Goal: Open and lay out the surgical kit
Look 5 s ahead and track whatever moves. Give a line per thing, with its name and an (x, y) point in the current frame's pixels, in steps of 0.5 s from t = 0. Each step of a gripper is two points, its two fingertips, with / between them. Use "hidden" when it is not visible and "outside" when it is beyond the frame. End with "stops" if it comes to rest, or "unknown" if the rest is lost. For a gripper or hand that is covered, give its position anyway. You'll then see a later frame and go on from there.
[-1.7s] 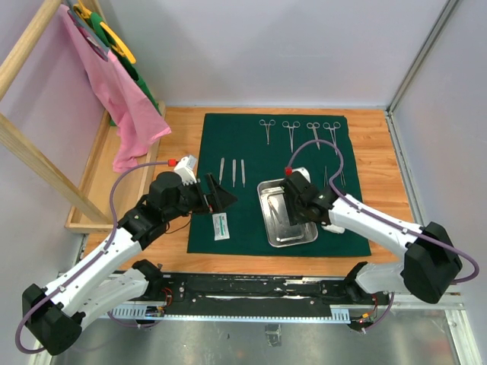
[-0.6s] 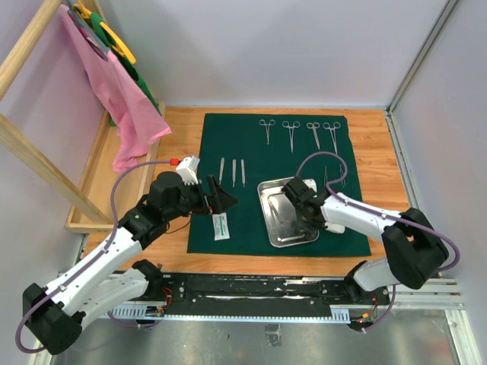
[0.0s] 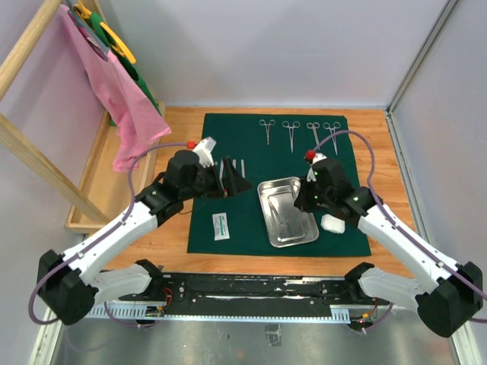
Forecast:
steel tweezers: (294, 194) (297, 192) (300, 191) (303, 189) (307, 188) (311, 182) (309, 178) (306, 177) (307, 178) (308, 179) hidden
robot's left gripper: (233, 188)/(252, 186) (272, 179)/(293, 176) (294, 179)/(305, 177) (301, 177)/(307, 176) (309, 173)/(309, 173) (311, 172)/(311, 172) (310, 161)/(310, 161) (306, 164)/(306, 164) (308, 164)/(309, 164) (304, 166)/(315, 163) (283, 136)/(304, 133)
robot's right gripper: (296, 203)/(296, 203) (299, 203)/(299, 203) (302, 200)/(302, 200) (304, 198)/(304, 198) (306, 197)/(307, 198) (309, 198)/(311, 198) (320, 193)/(323, 194) (323, 198)/(325, 198) (323, 199)/(325, 200) (322, 199)/(325, 201) (313, 204)/(318, 205)

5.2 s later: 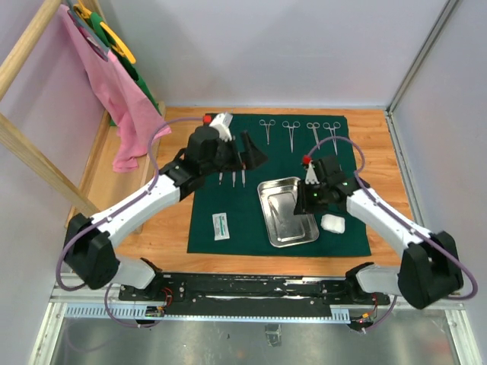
flat steel scalpel handle: (275, 213) (275, 213) (275, 213) (275, 213) (275, 213) (275, 213) (275, 213) (275, 211) (278, 204) (268, 180) (242, 164)
robot's left gripper: (247, 160)/(267, 158) (212, 191)/(233, 188) (208, 202)/(230, 198) (210, 203)/(231, 199) (210, 203)/(231, 200) (210, 203)/(231, 199) (210, 203)/(231, 199) (209, 202)/(231, 199) (208, 202)/(229, 199) (198, 195)/(220, 191) (190, 190)/(212, 187)
robot's right gripper: (296, 212)/(301, 211) (275, 198)/(281, 197) (279, 218)/(284, 215) (284, 227)/(289, 225) (285, 230)/(290, 228) (284, 230)/(287, 228) (283, 229)/(284, 229) (286, 228)/(286, 228) (291, 224)/(291, 224) (280, 202)/(280, 202) (247, 179)/(247, 179)

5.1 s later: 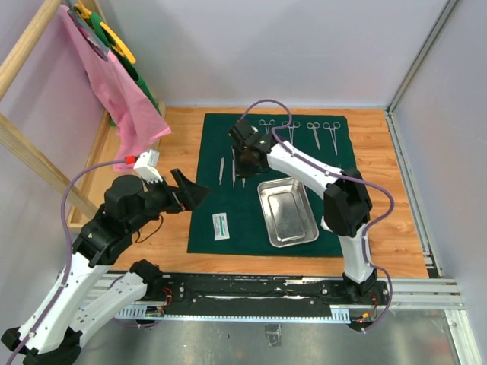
flat steel scalpel handle: (234, 160) (215, 167) (213, 169) stops
robot's left gripper: (188, 191)/(209, 188) (184, 198)/(204, 196) (183, 202)/(203, 200) (183, 202)/(203, 201) (183, 202)/(203, 201) (180, 195)/(201, 193) (188, 199)/(211, 195) (196, 203)/(219, 197) stops
robot's right gripper: (238, 177)/(238, 177) (218, 185)/(218, 185) (215, 184)/(215, 184) (212, 184)/(212, 184) (208, 183)/(213, 184) (199, 168)/(208, 169) (294, 189)/(300, 189) (314, 217)/(316, 217) (311, 220)/(313, 220) (305, 223)/(307, 223) (301, 220)/(309, 220)

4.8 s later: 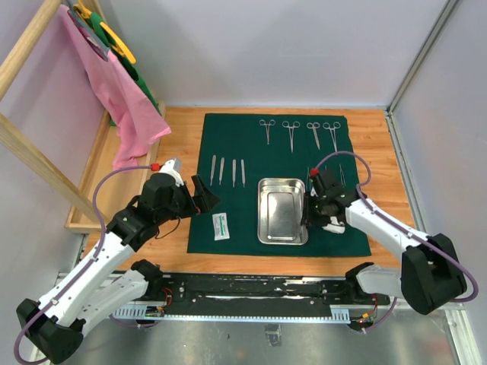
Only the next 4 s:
robot's left gripper: (196, 204)/(218, 198) (195, 203)/(217, 198) (195, 203)/(217, 198) (195, 203)/(217, 198) (183, 204)/(206, 197) (182, 177)/(206, 174) (150, 187)/(175, 181) (150, 180)/(175, 177) (151, 180)/(176, 177)
robot's right gripper: (302, 223)/(308, 224) (309, 211)/(314, 212) (317, 211)/(320, 212) (309, 214)/(312, 214) (316, 204)/(340, 206) (345, 178)/(375, 182) (354, 184)/(381, 193) (351, 186)/(377, 193) (339, 182)/(365, 184)

